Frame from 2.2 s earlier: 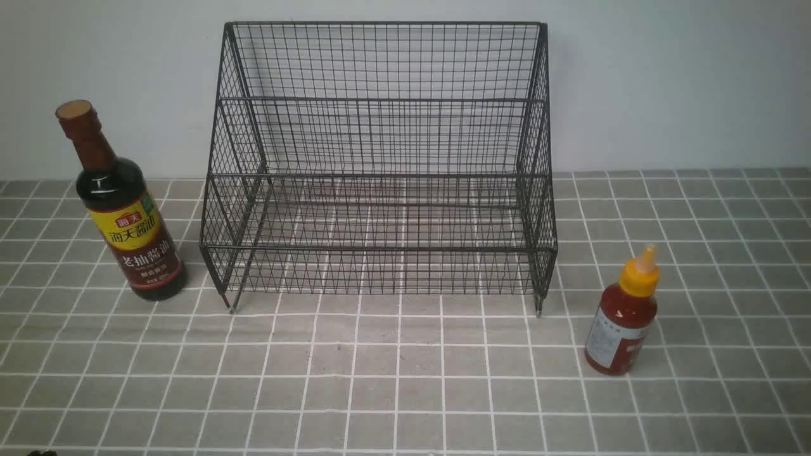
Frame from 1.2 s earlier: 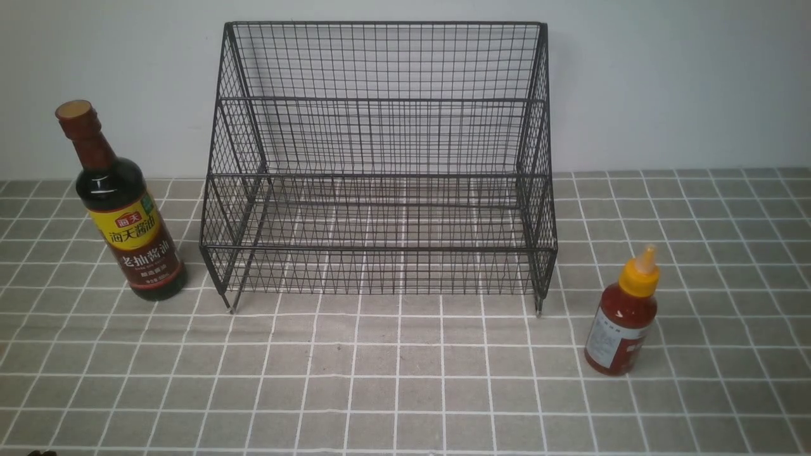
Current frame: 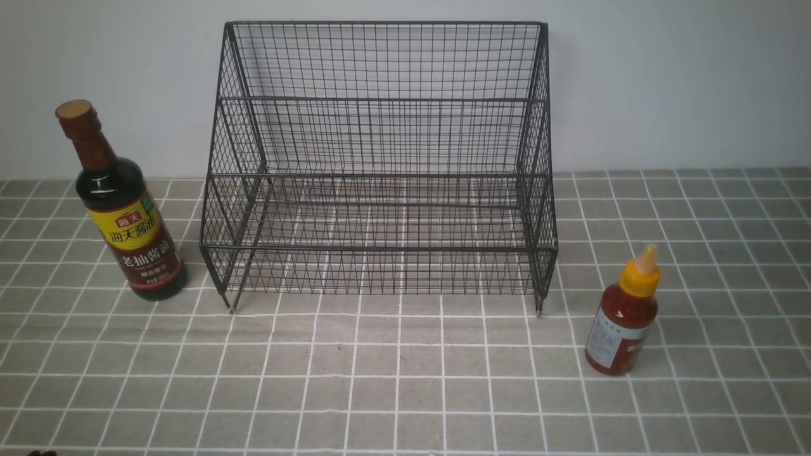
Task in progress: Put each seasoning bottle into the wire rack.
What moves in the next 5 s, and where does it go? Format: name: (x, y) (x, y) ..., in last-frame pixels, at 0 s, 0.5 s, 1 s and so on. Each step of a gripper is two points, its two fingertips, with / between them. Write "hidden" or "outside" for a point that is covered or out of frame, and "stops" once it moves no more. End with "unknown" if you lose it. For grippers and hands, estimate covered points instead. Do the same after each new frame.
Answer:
red sauce bottle with yellow cap: (623, 315) (623, 315) (623, 315) (597, 288) (552, 243) (507, 198) (486, 218) (482, 228) stops
robot's right gripper: outside (688, 232)/(707, 226) (611, 275)/(668, 257) (628, 268)/(658, 258) (561, 62)/(595, 51) (484, 147)/(511, 135) (469, 191)/(495, 180) (479, 112)/(532, 92) outside outside outside

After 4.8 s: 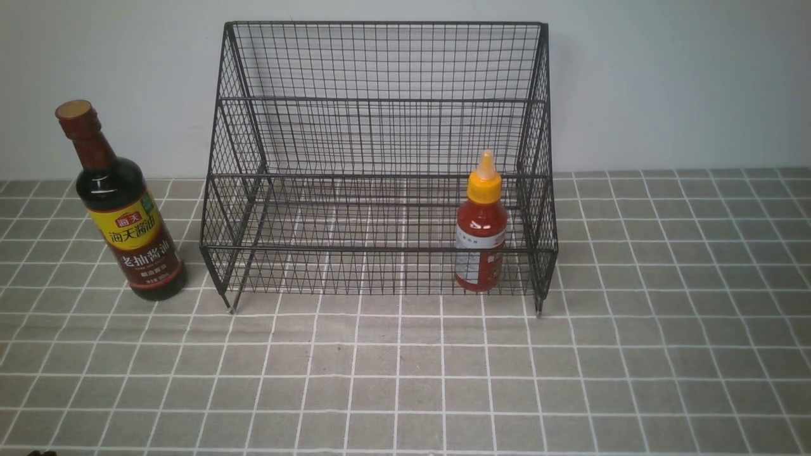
dark soy sauce bottle: (123, 212) (123, 212) (123, 212) (123, 212) (123, 212) (123, 212) (123, 212) (123, 212) (123, 212) (122, 212) (115, 188)
robot's left gripper: outside outside outside outside outside outside outside outside outside/(50, 51) (19, 108)/(82, 92) (49, 102)/(80, 96)

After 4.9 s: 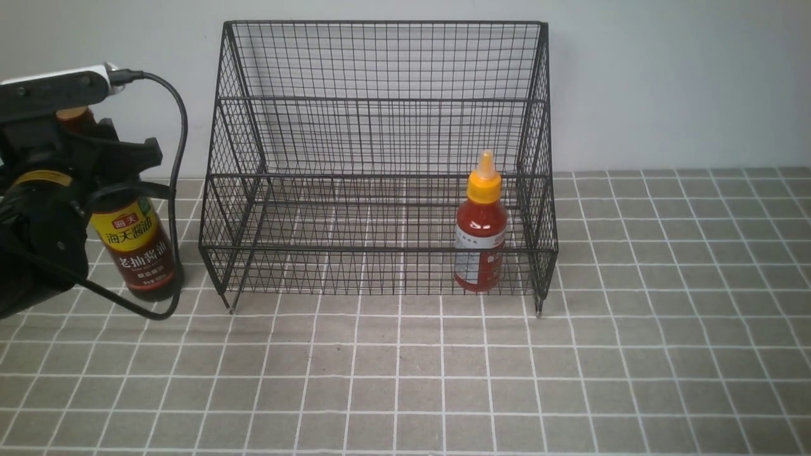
dark soy sauce bottle: (122, 213) (87, 89) (193, 13) (255, 88) (305, 148) stops
robot's left gripper: (43, 105)/(73, 98) outside outside outside (287, 23)/(314, 25) outside (192, 26)/(194, 26) (102, 210)/(102, 210) outside outside outside

